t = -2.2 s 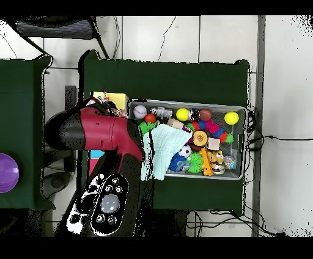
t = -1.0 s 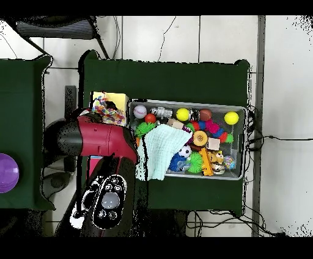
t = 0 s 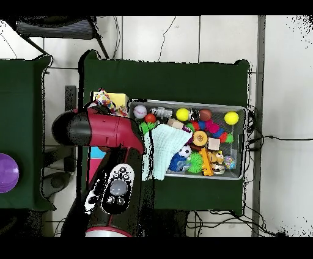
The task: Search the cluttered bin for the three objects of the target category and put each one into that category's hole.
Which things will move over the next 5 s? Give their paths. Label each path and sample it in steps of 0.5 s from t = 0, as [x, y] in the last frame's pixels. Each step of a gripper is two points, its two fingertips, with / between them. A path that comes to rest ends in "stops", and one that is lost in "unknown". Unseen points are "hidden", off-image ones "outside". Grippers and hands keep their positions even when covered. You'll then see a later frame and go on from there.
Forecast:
multicolored polka-dot cloth: [110, 108] [112, 105] [113, 105] [113, 104] [112, 104] [111, 107] [109, 115] [107, 123] [105, 119] [107, 109] [108, 106]
gripper: [108, 110]/[108, 110] [110, 106]/[110, 106] [111, 107]/[111, 107] [115, 104]/[115, 104] [115, 103]/[115, 103] [114, 105]/[114, 105] [108, 119]/[108, 119] [107, 124]/[107, 124] [108, 114]/[108, 114] [111, 104]/[111, 104] [115, 111]/[115, 111]

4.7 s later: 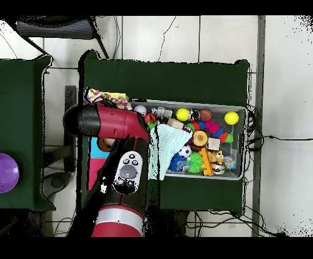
gripper: [113, 105]/[113, 105] [113, 114]/[113, 114] [116, 112]/[116, 112] [112, 104]/[112, 104] [112, 106]/[112, 106] [115, 107]/[115, 107] [114, 110]/[114, 110] [116, 111]/[116, 111] [113, 109]/[113, 109] [106, 101]/[106, 101] [100, 103]/[100, 103]

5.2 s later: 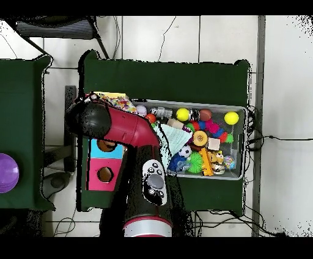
multicolored polka-dot cloth: [111, 106] [110, 106] [110, 106] [110, 106] [112, 107] [113, 107] [114, 106] [118, 106] stops
gripper: [99, 105]/[99, 105] [91, 106]/[91, 106] [88, 106]/[88, 106] [87, 109]/[87, 109] [94, 110]/[94, 110] [98, 112]/[98, 112] [98, 112]/[98, 112] [108, 110]/[108, 110] [114, 110]/[114, 110] [113, 109]/[113, 109] [108, 107]/[108, 107]

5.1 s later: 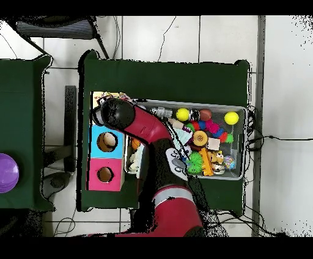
gripper: [107, 108]/[107, 108] [103, 114]/[103, 114] [103, 114]/[103, 114] [104, 113]/[104, 113] [97, 118]/[97, 118] [99, 123]/[99, 123] [116, 123]/[116, 123] [122, 119]/[122, 119] [131, 108]/[131, 108] [138, 107]/[138, 107] [141, 105]/[141, 105]

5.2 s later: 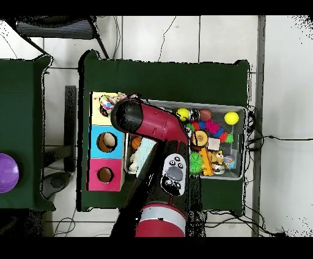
multicolored polka-dot cloth: [119, 105] [118, 105] [117, 105] [116, 106] [114, 107] [112, 108] stops
gripper: [141, 105]/[141, 105] [135, 100]/[135, 100] [133, 100]/[133, 100] [127, 102]/[127, 102] [122, 103]/[122, 103] [116, 105]/[116, 105] [113, 104]/[113, 104] [109, 104]/[109, 104] [110, 105]/[110, 105] [110, 105]/[110, 105] [114, 111]/[114, 111]

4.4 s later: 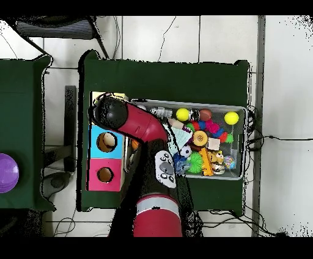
multicolored polka-dot cloth: [112, 108] [111, 109] [111, 109] [110, 110] [110, 110] [109, 110] [107, 110] [105, 110] stops
gripper: [110, 105]/[110, 105] [114, 111]/[114, 111] [115, 111]/[115, 111] [115, 111]/[115, 111] [114, 111]/[114, 111] [113, 112]/[113, 112] [111, 113]/[111, 113] [110, 114]/[110, 114] [110, 113]/[110, 113] [115, 109]/[115, 109] [116, 106]/[116, 106]

